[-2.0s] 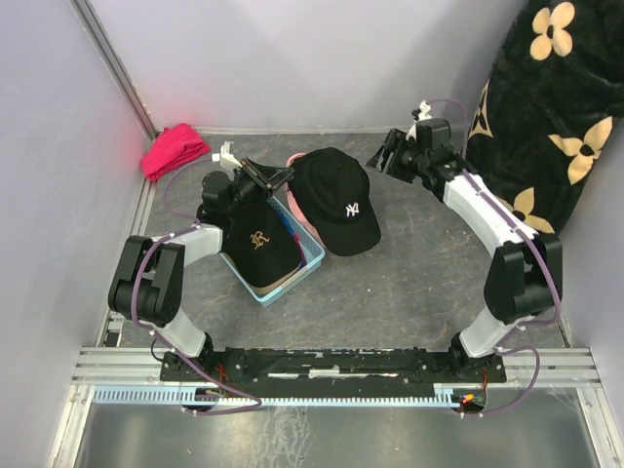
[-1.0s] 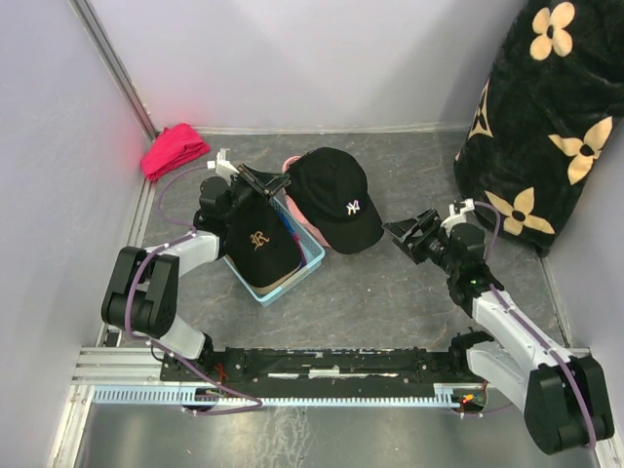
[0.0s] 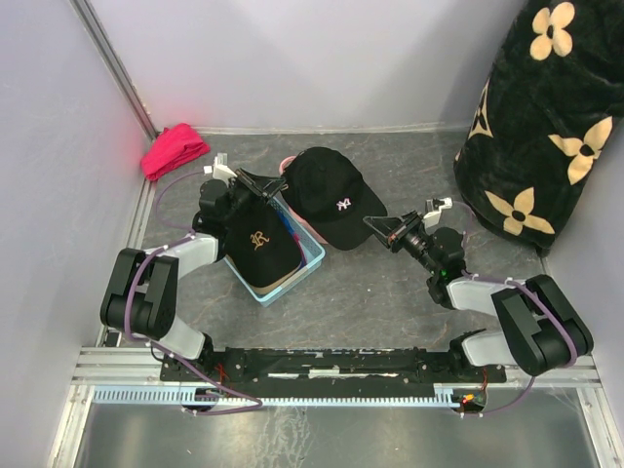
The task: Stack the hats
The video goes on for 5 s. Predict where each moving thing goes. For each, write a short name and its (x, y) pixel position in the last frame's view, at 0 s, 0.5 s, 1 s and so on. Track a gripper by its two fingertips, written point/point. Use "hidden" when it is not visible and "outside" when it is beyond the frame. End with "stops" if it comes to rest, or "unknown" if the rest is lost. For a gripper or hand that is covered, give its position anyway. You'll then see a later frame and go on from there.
robot's left gripper: (285, 181)/(285, 180) (284, 181)/(285, 180) (285, 183)/(286, 181) (286, 182)/(286, 181) (287, 181)/(288, 180) (288, 180)/(289, 179) (290, 178)/(290, 177) (284, 193)/(290, 188) (273, 193)/(280, 185) (235, 184)/(243, 173) (207, 206)/(217, 192)
robot's right gripper: (364, 221)/(364, 221) (363, 225)/(363, 226) (366, 223)/(366, 224) (364, 224)/(364, 225) (364, 224)/(364, 225) (364, 224)/(364, 225) (366, 222)/(366, 226) (377, 230)/(379, 240) (388, 226)/(392, 235) (361, 209)/(372, 213) (272, 231)/(289, 222)

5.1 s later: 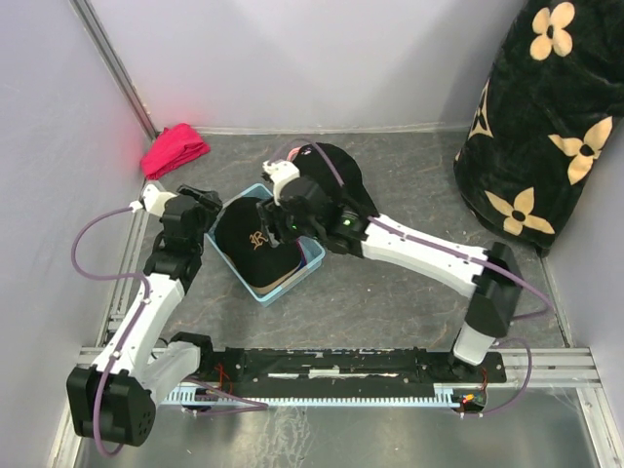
black cap with gold R logo: (258, 242) (258, 242) (258, 242) (258, 242) (258, 242) (258, 242) (258, 241) (255, 235) (249, 222) (242, 206) (249, 190)
robot's left gripper: (202, 209)/(213, 193) (182, 235)/(193, 214) (177, 244)/(186, 223) (177, 246)/(185, 225) (177, 246)/(185, 225) (177, 247)/(186, 226) (178, 248)/(187, 227) (178, 247)/(186, 227) (177, 248)/(185, 227) (173, 247)/(181, 226) (170, 244)/(178, 222)
robot's right gripper: (265, 229)/(283, 218) (238, 222)/(259, 204) (230, 213)/(251, 196) (228, 202)/(248, 187) (229, 204)/(246, 190) (235, 205)/(244, 198) (238, 203)/(242, 200) (236, 196)/(239, 193) (230, 185)/(234, 182) (227, 177)/(231, 173) (232, 159)/(236, 155)

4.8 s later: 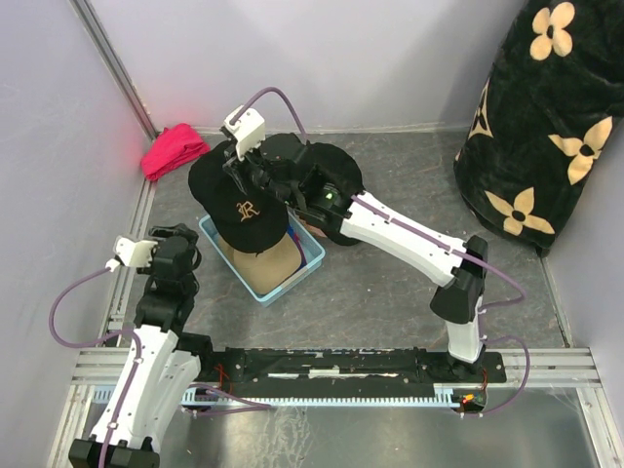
black cap with gold R logo: (239, 196) (268, 179) (319, 157) (324, 167) (328, 178) (331, 185) stops
robot's left gripper: (172, 247)/(179, 225) (173, 233)/(181, 212) (205, 203)/(214, 187) (241, 181)/(250, 169) (267, 170)/(277, 160) (275, 167)/(285, 158) (279, 160)/(289, 150) (286, 151)/(295, 142) (293, 138)/(303, 130) (301, 149)/(310, 144) (302, 146)/(305, 145)
robot's right gripper: (227, 164)/(231, 160) (264, 140)/(269, 136) (332, 117)/(336, 115) (332, 129)/(334, 128) (337, 133)/(339, 132) (332, 145)/(334, 143) (334, 151)/(338, 148) (332, 153)/(338, 149) stops

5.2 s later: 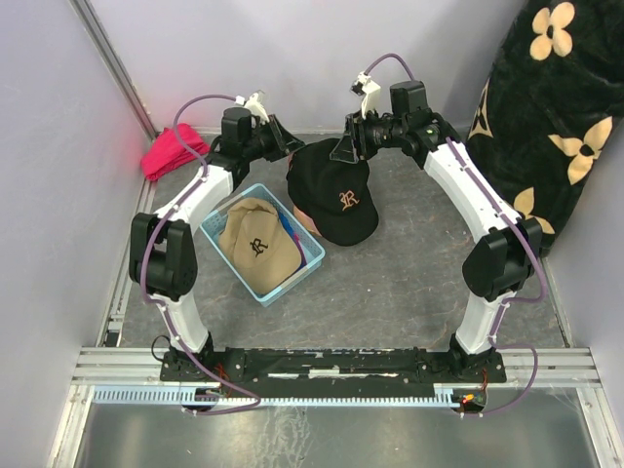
robot's left gripper: (301, 146)/(303, 145) (294, 153)/(296, 153) (281, 156)/(286, 154) (275, 150)/(281, 147) (279, 147)/(285, 144) (290, 139)/(296, 137) (294, 145)/(301, 144) (297, 151)/(303, 150) (305, 149)/(307, 149) stops
robot's right gripper: (331, 156)/(339, 151) (332, 158)/(342, 151) (333, 157)/(346, 151) (333, 155)/(355, 145) (343, 161)/(368, 154) (361, 174)/(389, 168) (362, 178)/(390, 173) (362, 179)/(390, 174) (365, 194)/(392, 191) (367, 208)/(393, 210) (365, 228)/(385, 236)

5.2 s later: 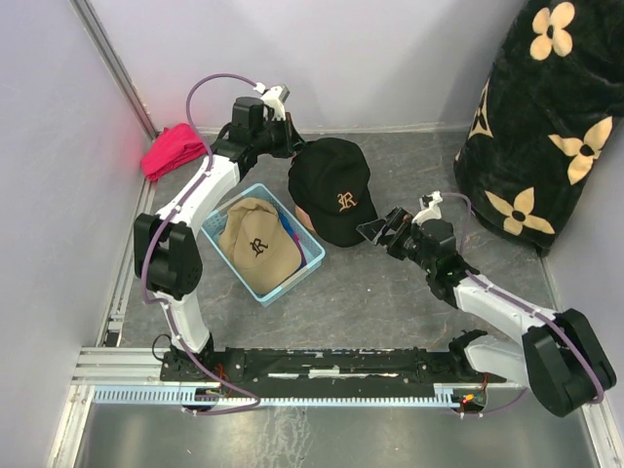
black cap with gold R logo: (332, 191) (332, 192) (331, 192) (332, 188) (340, 191) (343, 189) (345, 188) stops
robot's left gripper: (307, 148)/(307, 148) (307, 148)/(307, 148) (304, 152)/(304, 152) (300, 161)/(300, 161) (300, 164)/(300, 164) (302, 165)/(302, 165) (308, 168)/(308, 168) stops
robot's right gripper: (359, 228)/(376, 238) (349, 223)/(362, 234) (352, 225)/(356, 231) (360, 218)/(360, 218) (375, 219)/(375, 219) (383, 216)/(383, 216) (396, 210)/(396, 211) (396, 212)/(396, 213) (397, 245)/(397, 245) (408, 233)/(410, 238) (399, 215)/(406, 228)

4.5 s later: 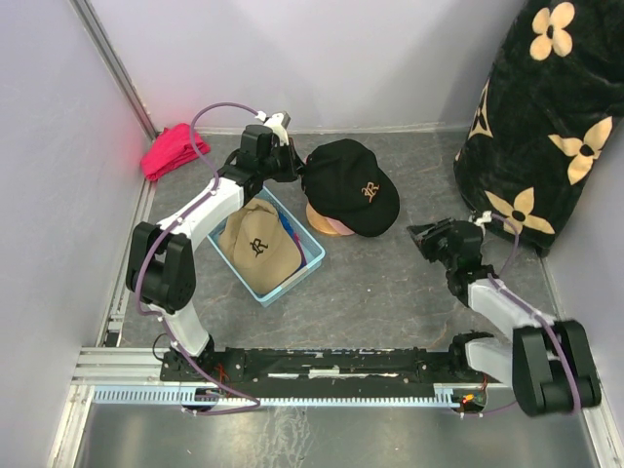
robot's right gripper: (409, 228)/(412, 234) (399, 214)/(405, 227) (393, 205)/(397, 217) (392, 201)/(394, 212) (394, 200)/(396, 211) (392, 201)/(398, 215) (390, 204)/(395, 215) (391, 200)/(397, 212) (387, 196)/(390, 205) (387, 194)/(387, 194) (389, 193)/(389, 193)

